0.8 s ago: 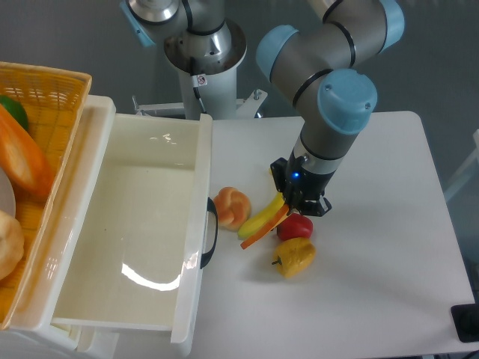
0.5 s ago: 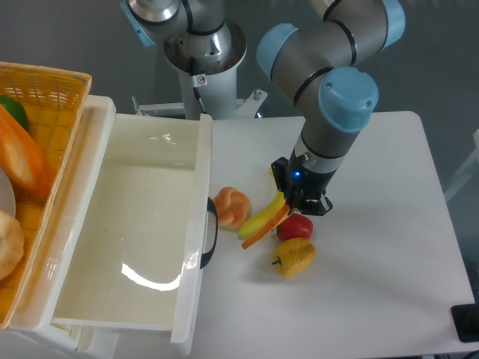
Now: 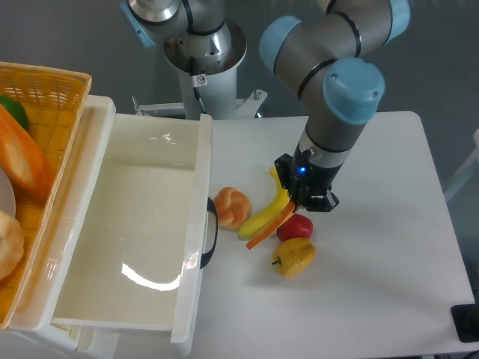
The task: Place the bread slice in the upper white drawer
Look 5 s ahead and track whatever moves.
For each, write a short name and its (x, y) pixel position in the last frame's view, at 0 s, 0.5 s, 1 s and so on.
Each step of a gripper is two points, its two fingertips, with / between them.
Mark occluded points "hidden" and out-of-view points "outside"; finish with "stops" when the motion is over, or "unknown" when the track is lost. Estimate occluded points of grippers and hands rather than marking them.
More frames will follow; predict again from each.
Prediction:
bread slice: (270, 225) (279, 210) (288, 195) (267, 177) (223, 156) (174, 153) (149, 177) (149, 220) (148, 262) (160, 284) (164, 283)
gripper: (293, 208)/(293, 208) (310, 183)/(310, 183) (307, 166)/(307, 166) (288, 147)/(288, 147) (237, 120)/(237, 120) (188, 116)/(188, 116) (151, 136)/(151, 136) (144, 157)/(142, 156) (162, 171)/(123, 154) (165, 173)/(124, 154) (225, 174)/(180, 158)

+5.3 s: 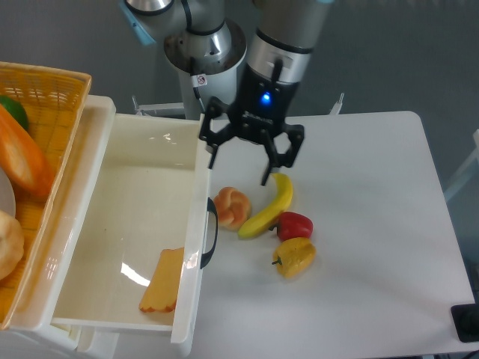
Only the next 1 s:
gripper: (263, 180)/(215, 166) (296, 192)/(248, 174) (320, 194)/(276, 172)

